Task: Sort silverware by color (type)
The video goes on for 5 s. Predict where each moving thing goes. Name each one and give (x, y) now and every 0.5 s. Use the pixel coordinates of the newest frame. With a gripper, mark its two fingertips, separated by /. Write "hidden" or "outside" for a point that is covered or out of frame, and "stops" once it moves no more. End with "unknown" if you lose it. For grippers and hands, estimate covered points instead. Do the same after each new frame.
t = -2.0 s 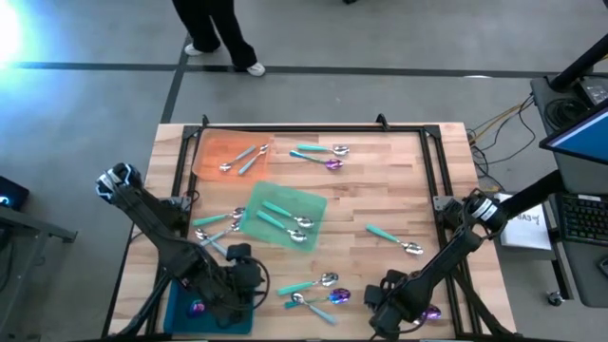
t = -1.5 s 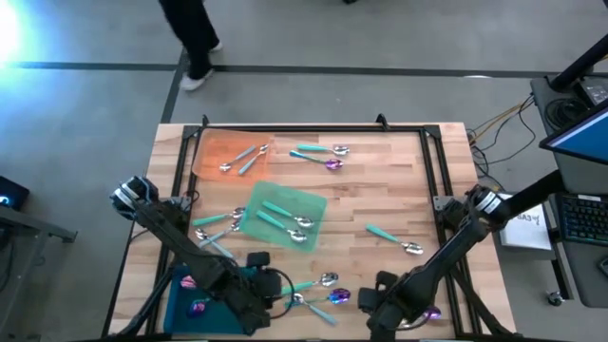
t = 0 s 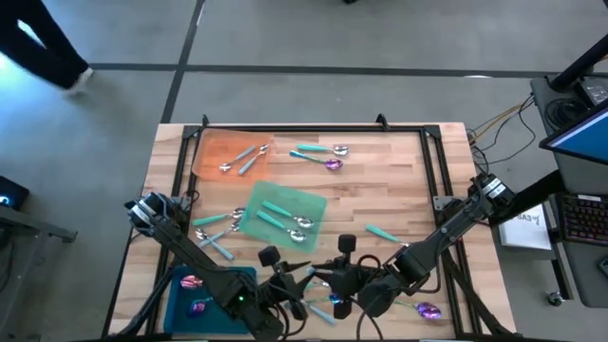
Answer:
small silver spoon with pale blue handle: (319, 278) (319, 278) (318, 278) (316, 276) (290, 234) hidden hidden (250, 160) stops
robot's left gripper: (311, 261)/(315, 270) (316, 262)/(320, 271) (319, 265)/(320, 266) (314, 261)/(314, 261) (287, 223)/(287, 224) (256, 152)/(256, 153) (241, 125)/(242, 125) (238, 144)/(238, 144) (237, 151)/(240, 155) (282, 168)/(283, 173) (286, 206)/(287, 211)
robot's right gripper: (313, 269)/(313, 267) (311, 270)/(311, 268) (311, 271)/(311, 268) (317, 271)/(318, 257) (338, 250)/(341, 234) (342, 222)/(347, 209) (347, 195)/(353, 184) (353, 181)/(359, 170) (357, 186)/(363, 175) (365, 221)/(369, 210) (383, 239)/(388, 228)

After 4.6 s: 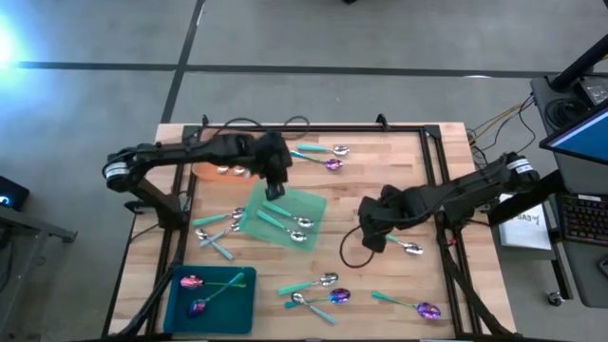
translucent green tray: (283, 216) (283, 216) (284, 216) (286, 216) (287, 217) (287, 218) (296, 220) (304, 222) stops
silver spoon with mint handle: (288, 214) (288, 214) (288, 214) hidden hidden hidden hidden (306, 220) stops
silver spoon with mint handle: (282, 226) (282, 226) (283, 226) (286, 228) (287, 228) (287, 229) (295, 232) (303, 234) stops
robot's left gripper: (285, 174)/(286, 179) (289, 210)/(290, 216) (308, 219)/(309, 225) (325, 222)/(327, 227) (323, 224)/(324, 229) (320, 233)/(321, 237) (334, 235)/(334, 235) (343, 224)/(343, 224) (342, 234)/(342, 234) (321, 231)/(321, 231) (297, 240)/(297, 240)
robot's right gripper: (369, 227)/(373, 216) (385, 240)/(390, 229) (390, 243)/(395, 233) (390, 244)/(396, 233) (390, 244)/(395, 233) (391, 243)/(395, 232) (392, 241)/(397, 230) (392, 241)/(397, 230) (392, 242)/(397, 231) (396, 241)/(401, 231) (398, 239)/(399, 238)

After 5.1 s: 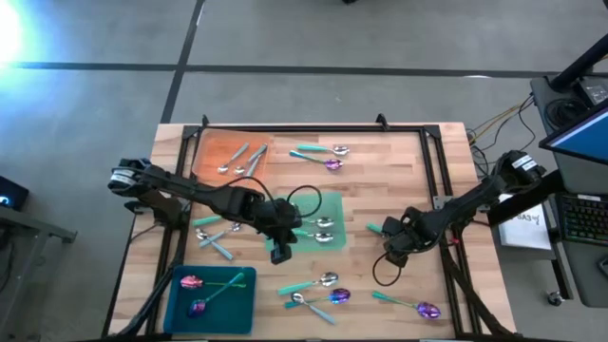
silver spoon with mint handle: (395, 238) (389, 238) (382, 237) (373, 233) (361, 225) (350, 217) (343, 221) (341, 221) (337, 218) (321, 213) (305, 207)
robot's left gripper: (296, 241)/(296, 241) (290, 243)/(290, 243) (289, 244)/(289, 244) (319, 215)/(319, 215) (322, 212)/(323, 214) (330, 208)/(333, 220) (334, 212)/(336, 221) (335, 216)/(336, 220) (335, 212)/(336, 217) (332, 214)/(333, 219) (312, 206)/(313, 210)
robot's right gripper: (398, 239)/(398, 238) (394, 242)/(394, 240) (392, 244)/(392, 243) (364, 225)/(364, 223) (349, 210)/(350, 208) (345, 218)/(345, 216) (341, 224)/(342, 222) (342, 226)/(342, 223) (342, 230)/(344, 217) (349, 224)/(352, 208) (367, 215)/(373, 201)

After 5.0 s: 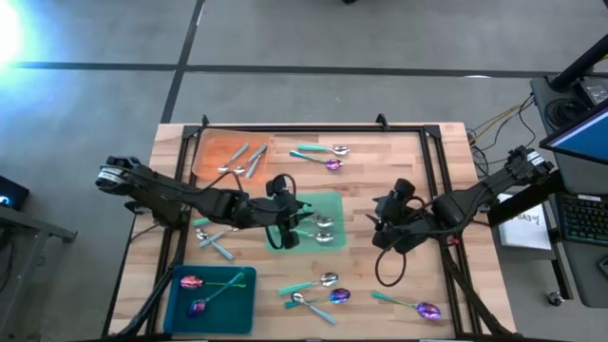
silver spoon with mint handle: (305, 207) (295, 198) (294, 198) (303, 208) (303, 221) (297, 227) stops
robot's left gripper: (312, 206)/(313, 210) (297, 197)/(299, 201) (300, 188)/(302, 191) (315, 197)/(316, 200) (325, 205)/(327, 209) (294, 216)/(298, 228) (297, 226)/(300, 236) (310, 243)/(311, 254) (314, 255)/(315, 266) (312, 268)/(313, 279) (317, 270)/(318, 281)
robot's right gripper: (367, 215)/(373, 201) (373, 211)/(380, 198) (378, 209)/(384, 196) (379, 204)/(385, 191) (381, 206)/(387, 193) (386, 222)/(392, 209) (398, 262)/(401, 249) (403, 298)/(405, 284) (410, 307)/(413, 293) (409, 304)/(412, 292) (409, 297)/(410, 295)

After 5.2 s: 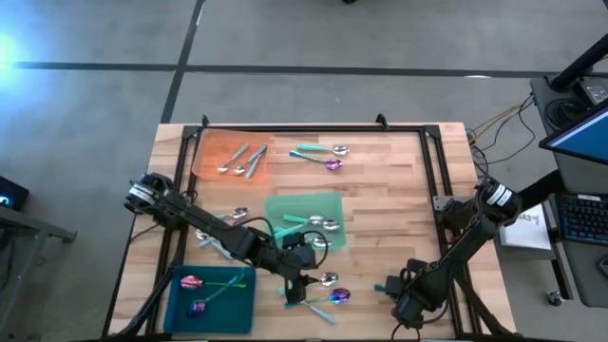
iridescent purple spoon with teal handle: (407, 298) (387, 280) (370, 246) (362, 236) (360, 237) (358, 237) (357, 237) (356, 237) (354, 239) (353, 239) (338, 218)
robot's left gripper: (318, 268)/(319, 279) (324, 262)/(325, 273) (332, 239)/(336, 250) (346, 226)/(351, 239) (351, 231)/(355, 245) (354, 234)/(354, 234) (354, 234)/(354, 234) (353, 233)/(353, 233) (353, 233)/(353, 233) (352, 233)/(352, 233) (343, 210)/(343, 210)
robot's right gripper: (408, 296)/(408, 295) (391, 284)/(391, 284) (362, 238)/(362, 238) (360, 234)/(360, 234) (355, 238)/(355, 237) (353, 236)/(353, 236) (353, 237)/(354, 235) (353, 236)/(354, 234) (351, 239)/(352, 237) stops

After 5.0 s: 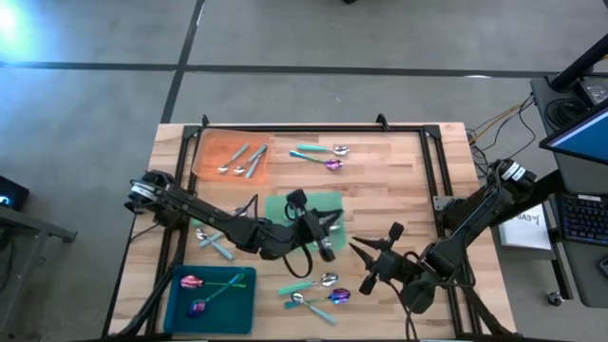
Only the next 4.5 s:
iridescent purple spoon with teal handle: (338, 218) (297, 255) (257, 276) (217, 293) (207, 301) (212, 302) (216, 294) stops
robot's left gripper: (343, 210)/(343, 210) (308, 242)/(308, 242) (256, 275)/(256, 275) (224, 285)/(224, 285) (224, 289)/(224, 290) (234, 275)/(235, 282) (250, 251)/(251, 257) (253, 217)/(254, 223) (277, 198)/(278, 205) (289, 222)/(288, 228)
robot's right gripper: (350, 242)/(352, 238) (348, 245)/(354, 235) (351, 242)/(355, 234) (351, 245)/(355, 237) (351, 246)/(354, 238) (350, 246)/(354, 238) (353, 239)/(356, 231) (356, 204)/(361, 197) (358, 193)/(363, 186) (365, 199)/(370, 193)

